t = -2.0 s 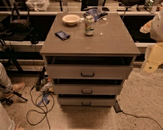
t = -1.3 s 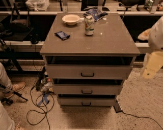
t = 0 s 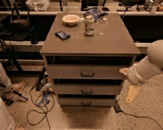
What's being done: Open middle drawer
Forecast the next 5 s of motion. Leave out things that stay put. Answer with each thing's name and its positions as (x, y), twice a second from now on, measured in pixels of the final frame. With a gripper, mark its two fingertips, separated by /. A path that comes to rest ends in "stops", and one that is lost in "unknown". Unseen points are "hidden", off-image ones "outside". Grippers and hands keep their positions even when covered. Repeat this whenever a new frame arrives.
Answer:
robot gripper: (119, 71)/(127, 102) (113, 79)/(116, 108) (110, 82)/(113, 109) (107, 83)/(110, 109) (104, 83)/(106, 108) (102, 82)/(103, 106) (99, 82)/(100, 104) (100, 84)/(100, 101) (101, 85)/(100, 97) (101, 86)/(100, 94) (101, 86)/(100, 94)

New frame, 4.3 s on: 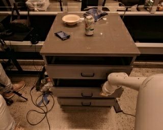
grey drawer with black handle: (87, 89) (87, 89) (87, 90) (87, 90) (87, 90) (87, 89) (87, 89) (87, 90) (87, 92) (87, 93) (87, 94)
robot gripper: (101, 86)/(100, 94) (101, 86)/(100, 94) (101, 86)/(101, 95) (101, 86)/(100, 97) (102, 86)/(101, 105) (100, 85)/(101, 107) (100, 85)/(101, 106) (100, 87)/(99, 99) (100, 89)/(99, 98) (100, 91)/(100, 100) (101, 92)/(100, 101)

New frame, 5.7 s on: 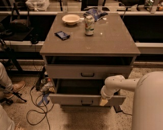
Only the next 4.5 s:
grey drawer with black handle: (87, 94) (87, 94) (87, 94) (87, 96) (87, 98) (87, 100) (87, 101) (87, 102) stops
robot gripper: (101, 91)/(101, 105) (100, 90)/(103, 111) (99, 92)/(103, 112) (99, 97)/(102, 111) (100, 102)/(101, 110) (101, 104)/(102, 112) (102, 107)/(103, 115) (103, 109)/(104, 117) stops

